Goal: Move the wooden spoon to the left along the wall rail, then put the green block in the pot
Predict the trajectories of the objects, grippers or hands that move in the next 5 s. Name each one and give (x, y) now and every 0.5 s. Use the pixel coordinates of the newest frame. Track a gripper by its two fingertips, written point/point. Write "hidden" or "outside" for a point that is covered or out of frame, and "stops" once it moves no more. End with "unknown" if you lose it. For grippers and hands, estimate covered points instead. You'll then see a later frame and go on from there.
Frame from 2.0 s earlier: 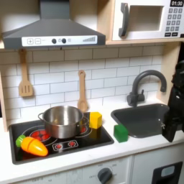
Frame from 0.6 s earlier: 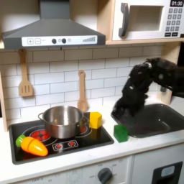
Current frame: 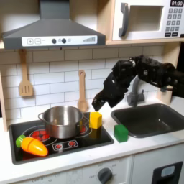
gripper: (97, 107)/(109, 104) (97, 107)/(109, 104) (88, 104)/(100, 101) (83, 102)/(95, 100) (78, 101)/(90, 98) (81, 99)/(93, 96) (80, 100)/(92, 97) (77, 98)/(89, 96) (76, 97)/(88, 95) (75, 97)/(87, 94) (75, 96)/(86, 94)

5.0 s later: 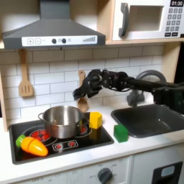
wooden spoon: (83, 92) (83, 92) (83, 92) (82, 92) (81, 92) (81, 92) (75, 90) (72, 85) (68, 79) (65, 72) (64, 68)
gripper: (75, 96)/(86, 94) (73, 96)/(85, 93) (75, 94)/(82, 93) (77, 93)/(80, 92) (77, 94)/(80, 94) (76, 92)/(79, 92) (71, 92)/(74, 91) (67, 87)/(70, 87) (63, 80)/(66, 79) (61, 75)/(64, 74) (59, 68)/(62, 67)

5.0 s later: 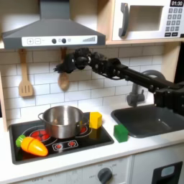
wooden spoon: (64, 68) (61, 69) (60, 69) (60, 69) (60, 69) (60, 69) (60, 70) (61, 70) stops
gripper: (59, 68)/(62, 67) (55, 69)/(58, 68) (54, 70)/(58, 69) (55, 69)/(58, 69) (55, 70)/(58, 69) (55, 70)/(58, 69) (55, 71)/(58, 70) (55, 73)/(60, 72) (53, 81)/(64, 78) (54, 87)/(66, 84) (63, 84)/(75, 80)

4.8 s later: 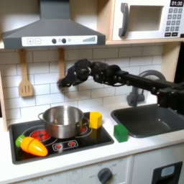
gripper: (59, 85)/(71, 82) (68, 84)/(80, 80) (83, 84)/(95, 79) (94, 94)/(107, 89) (103, 106)/(117, 101) (108, 114)/(122, 109) (111, 118)/(125, 113) (111, 124)/(124, 119) (113, 127)/(127, 123) (113, 130)/(127, 125) (112, 131)/(126, 126)

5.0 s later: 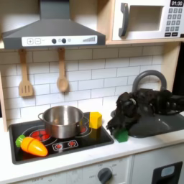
green block: (121, 133) (121, 133) (121, 133) (121, 133) (121, 133) (121, 133) (121, 133) (121, 133) (120, 134) (121, 134) (116, 125)
gripper: (112, 131)/(126, 126) (113, 123)/(127, 118) (114, 123)/(128, 119) (114, 128)/(127, 124) (113, 134)/(127, 129) (113, 135)/(127, 131) (113, 136)/(126, 132) (112, 136)/(126, 132) (114, 135)/(122, 133) (115, 135)/(122, 133) (111, 126)/(117, 123)

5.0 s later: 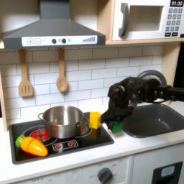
green block: (116, 125) (107, 115) (98, 105) (88, 104) (79, 104) (72, 107) (68, 110) (66, 113) (66, 117) (66, 119) (65, 122)
gripper: (111, 126)/(117, 123) (104, 112)/(110, 110) (93, 105)/(99, 103) (82, 102)/(89, 99) (73, 102)/(79, 99) (67, 107)/(73, 104) (62, 110)/(68, 106) (60, 113)/(66, 110) (60, 116)/(66, 112) (59, 119)/(65, 116) (59, 122)/(65, 119)

